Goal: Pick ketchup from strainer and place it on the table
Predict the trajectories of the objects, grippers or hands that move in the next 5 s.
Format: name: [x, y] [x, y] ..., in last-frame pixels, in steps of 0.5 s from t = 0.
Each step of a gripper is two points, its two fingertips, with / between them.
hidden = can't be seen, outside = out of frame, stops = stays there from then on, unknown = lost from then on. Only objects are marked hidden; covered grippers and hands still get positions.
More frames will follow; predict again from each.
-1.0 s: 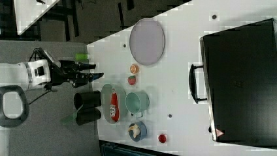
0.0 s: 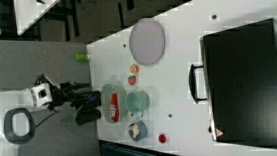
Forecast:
red ketchup bottle: [114, 106] [114, 106] [114, 106] [114, 106] [114, 106] [109, 105] [100, 104] [92, 100] [83, 90] [108, 68] [126, 73]
black two-finger gripper: [90, 85]/[99, 96] [79, 100]/[87, 102] [85, 105]/[92, 105] [98, 107]/[104, 107] [110, 108]/[115, 109] [108, 109]/[113, 110] [100, 110]/[105, 110] [91, 105]/[96, 106] [82, 94]/[87, 97] [105, 72]/[112, 77] [124, 78]/[130, 82]

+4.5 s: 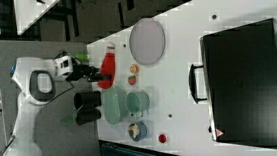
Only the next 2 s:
red ketchup bottle: [107, 68] [125, 73] [143, 77] [156, 83] [163, 89]
black two-finger gripper: [105, 72]/[111, 77] [123, 77]/[129, 82] [141, 83]/[147, 86] [148, 83]/[155, 86] [142, 75]/[153, 82]

